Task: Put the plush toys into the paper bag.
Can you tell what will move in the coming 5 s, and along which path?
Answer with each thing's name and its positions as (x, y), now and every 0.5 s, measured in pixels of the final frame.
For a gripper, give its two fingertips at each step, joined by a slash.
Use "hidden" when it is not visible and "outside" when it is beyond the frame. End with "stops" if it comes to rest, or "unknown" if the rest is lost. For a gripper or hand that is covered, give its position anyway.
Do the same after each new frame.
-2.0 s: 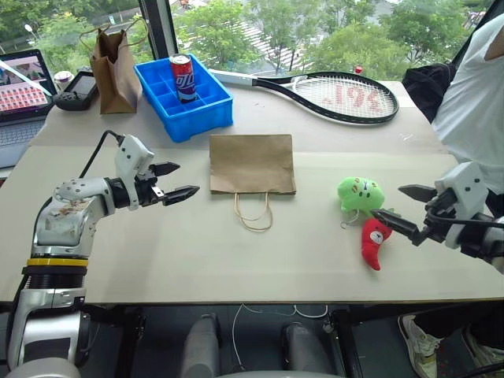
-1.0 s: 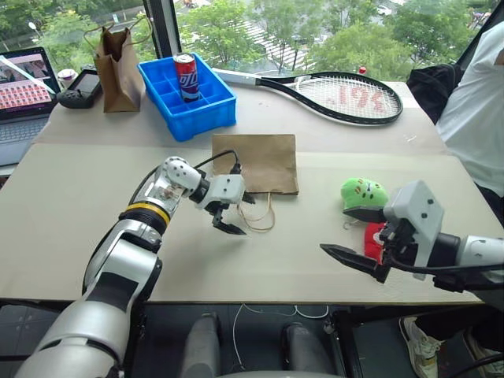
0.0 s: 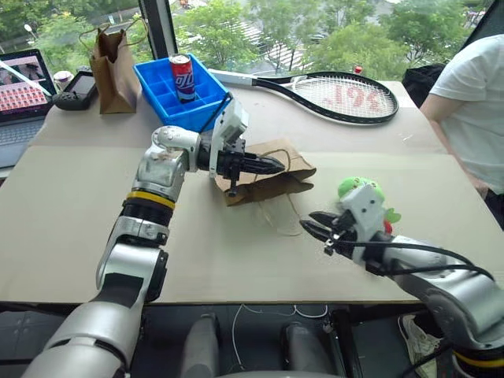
brown paper bag: (263, 173) (260, 176) (257, 179) (249, 170) (248, 176) (253, 180) (253, 180) (253, 180) (251, 184) (247, 188) (248, 191)
green plush toy: (361, 195) (361, 195) (361, 195) (361, 195) (361, 195) (361, 195) (361, 195) (345, 158) (285, 188) (262, 192) hidden
left gripper: (284, 169)/(283, 164) (282, 132)/(280, 126) (279, 94)/(277, 89) (284, 83)/(283, 77) (286, 118)/(284, 113) (301, 143)/(299, 139) (303, 143)/(302, 139) (306, 140)/(305, 136) (323, 138)/(322, 134) (326, 144)/(324, 140) (319, 146)/(317, 142)
right gripper: (299, 221)/(309, 214) (279, 215)/(286, 209) (259, 209)/(263, 204) (256, 209)/(261, 205) (264, 201)/(274, 191) (331, 172)/(361, 158) (354, 195)/(365, 183) (345, 152)/(356, 146) (281, 185)/(288, 177) (260, 186)/(265, 179) (278, 186)/(281, 183)

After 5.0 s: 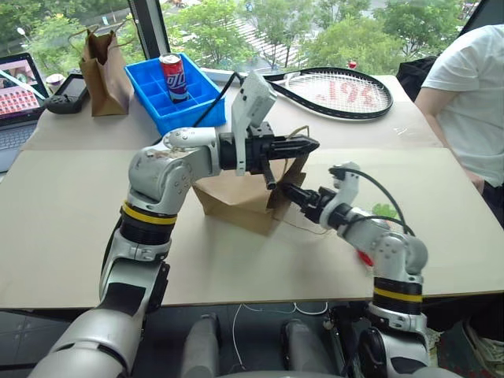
brown paper bag: (248, 191) (251, 193) (254, 191) (246, 187) (238, 190) (237, 199) (235, 199) (234, 199) (238, 190) (242, 180) (241, 182)
red chili plush toy: (376, 236) (376, 236) (377, 230) (302, 184) (261, 180) hidden hidden hidden hidden hidden (243, 165)
left gripper: (319, 146)/(317, 142) (324, 146)/(322, 143) (320, 148)/(319, 144) (323, 134)/(322, 131) (321, 132)/(319, 128) (317, 130)/(315, 126) (313, 129)/(312, 125) (310, 128)/(309, 124) (277, 112)/(275, 109) (243, 97)/(241, 93) (229, 104)/(227, 100)
right gripper: (278, 186)/(281, 183) (362, 214)/(393, 210) (366, 243)/(381, 228) (303, 194)/(310, 189) (263, 186)/(267, 177) (269, 197)/(272, 185) (282, 203)/(286, 196) (289, 200)/(292, 198) (288, 162)/(292, 160) (287, 125)/(292, 122) (286, 132)/(289, 129)

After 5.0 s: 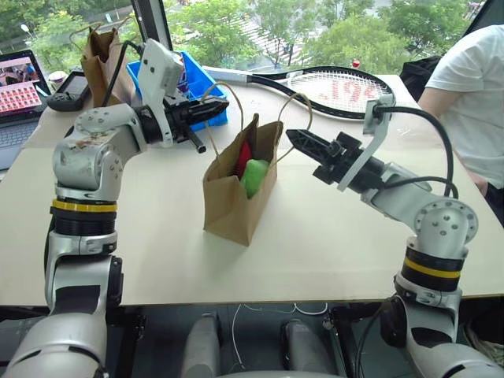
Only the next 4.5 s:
brown paper bag: (241, 182) (241, 182) (241, 182) (245, 182) (249, 182) (253, 180) (303, 187) (302, 217) (298, 217) (295, 211)
green plush toy: (252, 179) (252, 179) (252, 179) hidden hidden hidden hidden hidden hidden (295, 213)
red chili plush toy: (243, 165) (243, 165) (243, 165) (246, 163) (249, 161) (252, 161) (314, 168) (319, 204) (315, 205) (311, 202)
left gripper: (229, 104)/(227, 100) (209, 116)/(186, 87) (206, 203)/(191, 173) (227, 196)/(211, 174) (247, 190)/(231, 174) (237, 186)/(235, 182) (263, 182)/(259, 176) (268, 202)/(265, 196) (262, 202)/(259, 197) (218, 181)/(214, 146)
right gripper: (286, 132)/(289, 129) (298, 127)/(301, 124) (291, 181)/(298, 171) (266, 189)/(272, 181) (242, 196)/(245, 191) (244, 197)/(247, 194) (354, 212)/(357, 209) (380, 227)/(383, 224) (376, 220)/(380, 218) (392, 224)/(396, 221)

